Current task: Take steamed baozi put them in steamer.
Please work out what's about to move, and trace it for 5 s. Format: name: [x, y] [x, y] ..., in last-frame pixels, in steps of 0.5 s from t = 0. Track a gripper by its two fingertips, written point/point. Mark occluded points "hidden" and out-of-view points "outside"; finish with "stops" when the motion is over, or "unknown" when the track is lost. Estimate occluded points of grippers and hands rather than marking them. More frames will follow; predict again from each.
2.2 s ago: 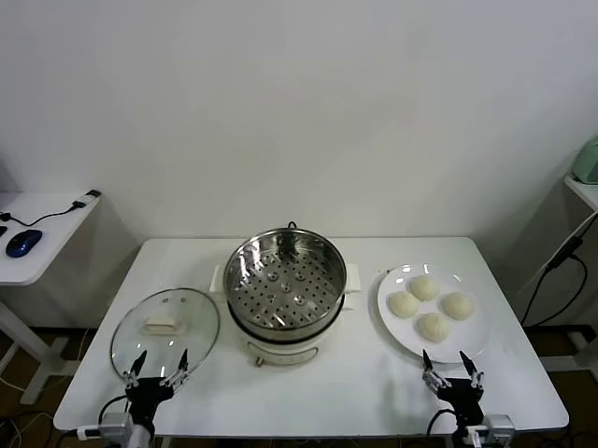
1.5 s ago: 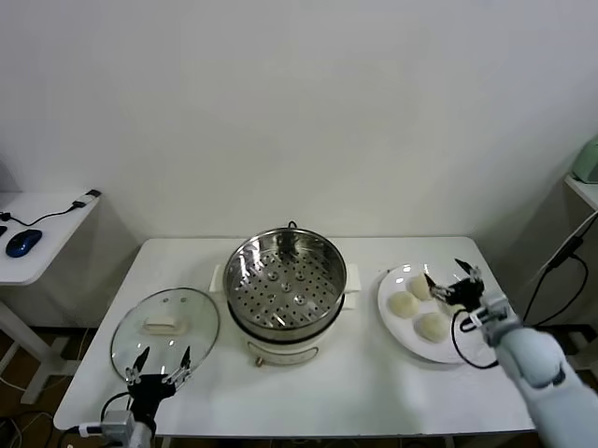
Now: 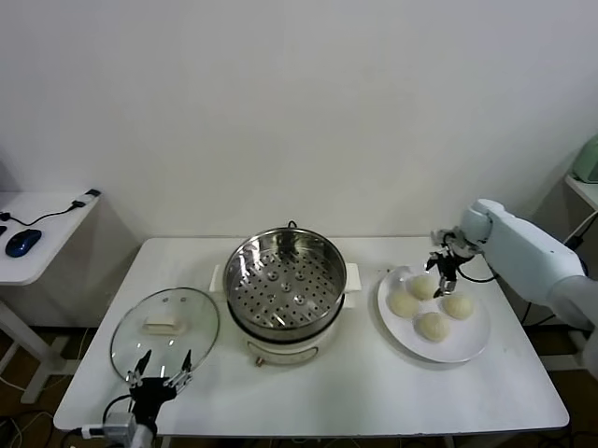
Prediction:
white baozi: [423, 287] [423, 287] [420, 273] [364, 236] [308, 240] [293, 257] [288, 262] stops
robot's left gripper: [151, 351]/[190, 350] [154, 351]/[193, 350] [153, 350]/[192, 350] [159, 349]/[197, 350] [162, 345]/[201, 347] [162, 345]/[201, 346] [163, 344]/[202, 345] [167, 345]/[205, 347] [163, 343]/[201, 345] [158, 346]/[198, 348] [159, 348]/[198, 349]
robot's right gripper: [426, 272]/[432, 299] [425, 276]/[430, 302] [422, 267]/[427, 289] [341, 203]/[357, 226] [289, 243]/[317, 254] [278, 256]/[305, 262] [273, 257]/[306, 263] [310, 222]/[342, 238] [401, 246]/[416, 277] [410, 282]/[417, 312] [407, 290]/[411, 319]

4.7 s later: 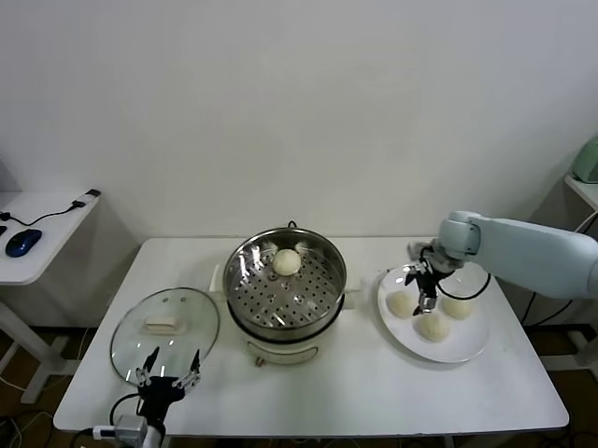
white baozi: [403, 303] [403, 303] [402, 281] [370, 245] [299, 244] [266, 276] [258, 285] stops
robot's right gripper: [409, 288]/[416, 318] [404, 289]/[407, 318] [404, 283]/[408, 308] [360, 221]/[363, 248] [278, 242]/[280, 272] [262, 270]/[263, 299] [258, 270]/[259, 303] [296, 241]/[303, 273] [418, 261]/[430, 294] [437, 299]/[447, 331] [435, 310]/[442, 341]

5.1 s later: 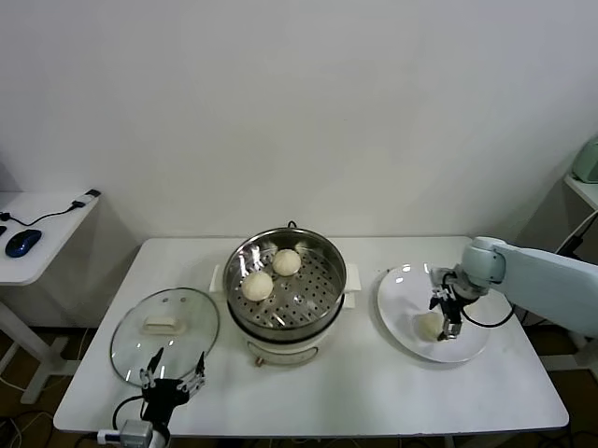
white baozi: [433, 326] [433, 321] [396, 246] [306, 261] [287, 302] [283, 310] stops
robot's right gripper: [432, 310]/[439, 341] [432, 310]/[437, 334] [378, 231]/[391, 255] [288, 264]/[317, 277] [273, 303]/[303, 307] [265, 312]/[300, 316] [284, 284]/[323, 292] [400, 223]/[428, 250] [457, 263]/[472, 294] [461, 287]/[471, 317] [458, 291]/[466, 320]

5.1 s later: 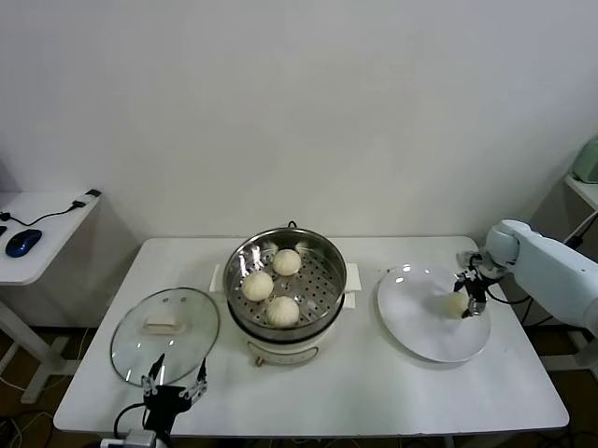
white baozi: [457, 305] [441, 272] [368, 234] [318, 262] [317, 281] stops
robot's left gripper: [164, 354]/[204, 358] [166, 352]/[206, 356] [169, 346]/[210, 350] [168, 343]/[209, 347] [169, 342]/[209, 346] [167, 342]/[208, 346] [168, 342]/[208, 346] [154, 333]/[196, 336] [140, 329]/[184, 329] [128, 325]/[173, 325] [108, 318]/[154, 324]
robot's right gripper: [458, 293]/[465, 319] [437, 259]/[443, 283] [359, 221]/[363, 248] [320, 257]/[324, 283] [319, 271]/[323, 297] [313, 268]/[319, 300] [292, 200]/[287, 233] [357, 130]/[332, 154] [447, 183]/[416, 198] [486, 261]/[451, 265] [484, 321]/[449, 320]

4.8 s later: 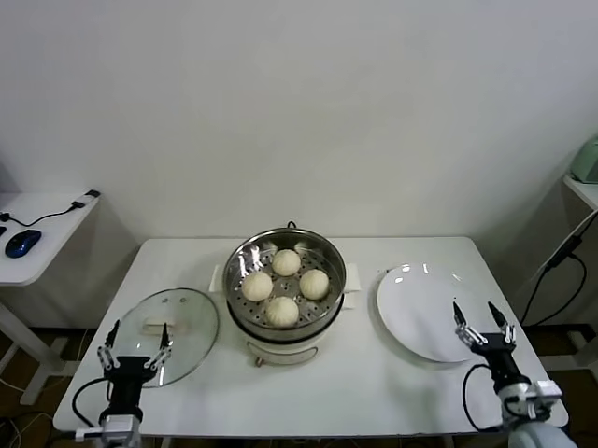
glass lid with white handle: [164, 336] [164, 336] [164, 336] [164, 336] [165, 334] [164, 334] [151, 330] [124, 291] [183, 269] [259, 273] [269, 274]
robot's left gripper: [119, 321]/[165, 323] [123, 324]/[154, 339] [145, 324]/[156, 342] [149, 308]/[157, 326] [150, 304]/[157, 321] [153, 311]/[155, 316] [141, 308]/[142, 310] [106, 269]/[108, 271] [160, 240]/[162, 242] [239, 240]/[240, 243] [280, 243]/[281, 245]
robot's right gripper: [488, 306]/[452, 305] [475, 330]/[439, 329] [470, 336]/[434, 335] [473, 342]/[436, 340] [472, 342]/[436, 340] [470, 341]/[433, 340] [468, 341]/[431, 340] [475, 338]/[437, 337] [472, 337]/[433, 336] [473, 341]/[435, 340] [479, 346]/[440, 344]

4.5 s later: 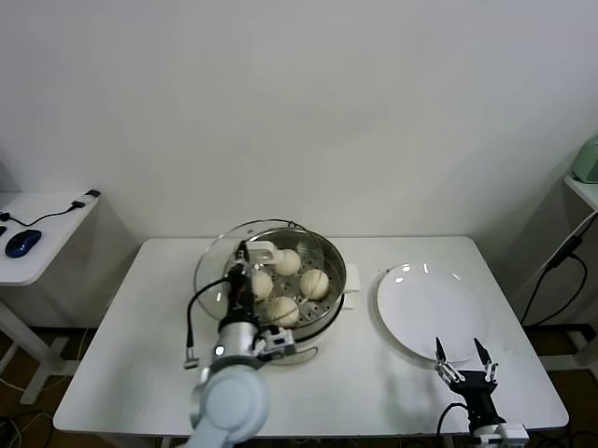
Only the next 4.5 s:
glass lid with white handle: [259, 273] [269, 274] [278, 276] [284, 278] stops
robot's left gripper: [239, 240]/[240, 243] [280, 243]/[281, 245] [276, 245]/[277, 247] [273, 247]/[274, 249] [273, 248]/[274, 250] [274, 247]/[276, 259] [265, 238]/[279, 265] [191, 259]/[231, 277] [144, 297]/[184, 303] [147, 322]/[185, 325]
robot's right gripper: [473, 341]/[435, 340] [479, 346]/[440, 344] [482, 348]/[443, 346] [482, 350]/[443, 348] [480, 349]/[442, 347] [479, 346]/[440, 344] [475, 345]/[437, 344] stops

